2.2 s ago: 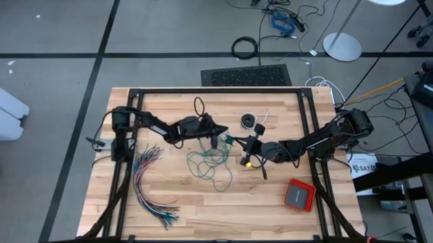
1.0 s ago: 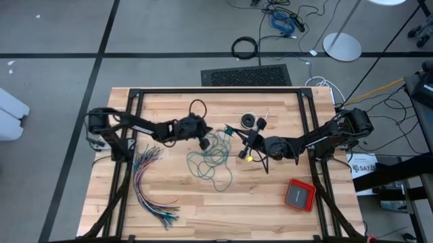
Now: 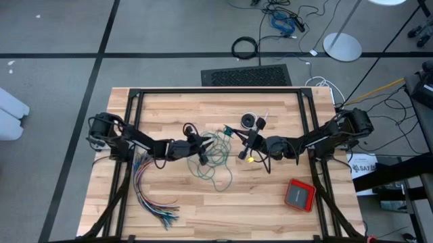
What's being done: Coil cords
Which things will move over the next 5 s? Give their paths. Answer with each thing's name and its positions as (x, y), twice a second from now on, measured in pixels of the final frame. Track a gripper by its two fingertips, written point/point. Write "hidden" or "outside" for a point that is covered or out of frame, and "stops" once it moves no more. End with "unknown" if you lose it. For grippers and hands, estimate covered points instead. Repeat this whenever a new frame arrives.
green wire spool: (228, 131) (228, 131) (228, 131) (228, 131) (228, 131) (228, 131) (228, 131) (229, 130) (233, 127) (234, 124) (235, 122)
robot's left gripper: (212, 138)/(214, 142) (215, 139)/(217, 143) (214, 138)/(216, 141) (214, 138)/(217, 141) (215, 138)/(216, 140) (222, 133)/(222, 133) (218, 135)/(218, 135) (227, 129)/(227, 129) (231, 130)/(231, 130) (230, 133)/(230, 133) (234, 133)/(234, 133)
robot's right gripper: (234, 130)/(234, 130) (233, 129)/(233, 129) (233, 129)/(233, 129) (233, 129)/(233, 129) (233, 129)/(233, 129) (233, 129)/(233, 129) (233, 130)/(233, 130) (233, 128)/(233, 128) (235, 126)/(235, 126) (237, 121)/(237, 121) (238, 120)/(238, 120)

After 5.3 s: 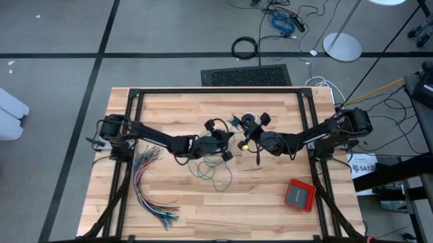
robot's left gripper: (234, 133)/(234, 133) (228, 126)/(228, 126) (225, 117)/(225, 117) (224, 117)/(224, 117) (231, 121)/(231, 122) (226, 122)/(227, 128) (216, 125)/(219, 130) (214, 124)/(218, 129) (215, 127)/(216, 128) (219, 126)/(219, 126) (232, 132)/(232, 132)

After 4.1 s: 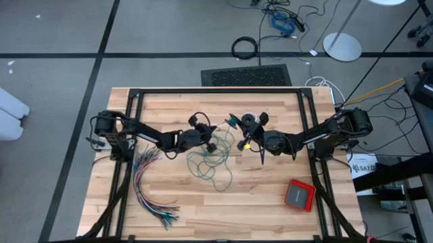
robot's left gripper: (216, 127)/(216, 127) (220, 125)/(220, 125) (234, 133)/(234, 133) (236, 131)/(236, 131) (235, 126)/(235, 126) (237, 127)/(237, 127) (231, 118)/(231, 118) (227, 115)/(227, 115) (227, 116)/(228, 116) (226, 116)/(226, 117) (221, 114)/(222, 118)

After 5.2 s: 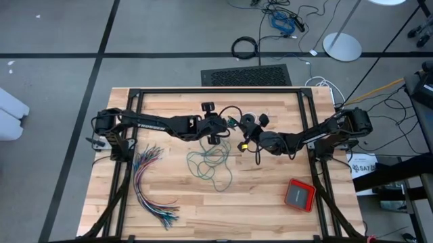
green wire spool: (231, 123) (231, 123) (233, 125) (235, 130) (236, 134) (236, 138) (235, 141) (234, 142) (234, 140) (234, 134) (237, 124)
robot's left gripper: (221, 115)/(221, 119) (222, 118)/(223, 121) (224, 122)/(224, 126) (223, 119)/(223, 123) (222, 125)/(222, 128) (228, 130)/(228, 133) (231, 132)/(232, 135) (230, 132)/(231, 135) (230, 132)/(231, 134) (226, 120)/(227, 123) (221, 124)/(222, 127)
robot's right gripper: (238, 124)/(238, 124) (237, 124)/(237, 124) (239, 125)/(239, 125) (241, 130)/(241, 130) (243, 135)/(243, 135) (242, 137)/(242, 137) (241, 142)/(241, 142) (239, 142)/(239, 142) (238, 142)/(238, 142) (238, 135)/(238, 135) (239, 124)/(239, 124)

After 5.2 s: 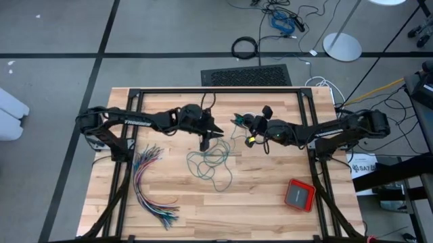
loose green wire: (212, 158) (212, 158) (212, 158) (212, 158) (212, 158) (211, 157) (211, 155) (211, 152) (211, 150) stops
robot's left gripper: (223, 132)/(223, 135) (228, 133)/(229, 138) (233, 134)/(234, 144) (237, 131)/(238, 138) (237, 136)/(238, 137) (237, 130)/(237, 130) (226, 113)/(226, 113) (214, 97)/(214, 97) (203, 100)/(203, 100) (206, 95)/(206, 95) (202, 80)/(202, 80)

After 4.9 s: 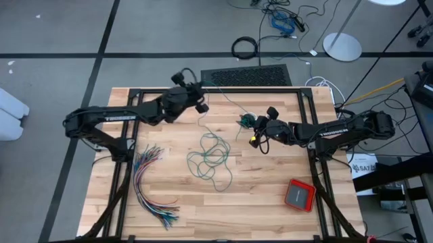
green wire spool: (245, 121) (244, 120) (242, 116) (244, 106) (247, 96) (248, 89) (246, 91) (243, 94) (242, 97) (240, 98) (237, 103)
robot's left gripper: (203, 82)/(203, 82) (197, 81)/(197, 81) (189, 88)/(189, 88) (193, 95)/(193, 95) (202, 107)/(202, 107) (213, 114)/(213, 114) (224, 118)/(224, 118) (230, 118)/(230, 118) (231, 112)/(231, 112) (227, 100)/(227, 100) (233, 107)/(233, 107)
robot's right gripper: (248, 122)/(248, 122) (247, 121)/(247, 121) (244, 115)/(244, 115) (245, 105)/(245, 105) (250, 94)/(250, 94) (250, 89)/(250, 89) (248, 91)/(248, 91) (246, 95)/(246, 95) (245, 97)/(245, 97) (244, 99)/(244, 99) (240, 102)/(240, 102)

